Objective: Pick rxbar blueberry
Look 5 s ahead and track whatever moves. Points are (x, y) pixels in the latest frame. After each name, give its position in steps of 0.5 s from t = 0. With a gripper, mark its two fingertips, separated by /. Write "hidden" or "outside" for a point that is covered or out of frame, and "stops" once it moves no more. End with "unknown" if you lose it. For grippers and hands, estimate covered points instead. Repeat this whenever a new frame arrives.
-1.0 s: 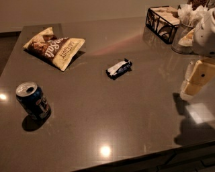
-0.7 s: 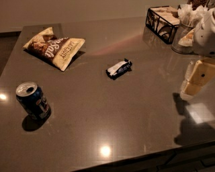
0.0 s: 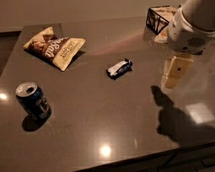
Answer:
blue snack bar: (119, 69) (119, 69) (119, 69) (119, 69) (119, 69) (119, 69) (119, 69) (121, 71) (125, 73) (119, 65) (114, 58)
robot gripper: (166, 91)/(156, 41) (147, 86)/(133, 41) (134, 80)/(117, 43) (131, 81)/(114, 47) (129, 81)/(112, 51) (127, 80)/(113, 55) (123, 77)/(115, 63) (122, 74)/(120, 68) (124, 69)/(123, 66) (118, 62)/(117, 58) (113, 54)/(112, 50)

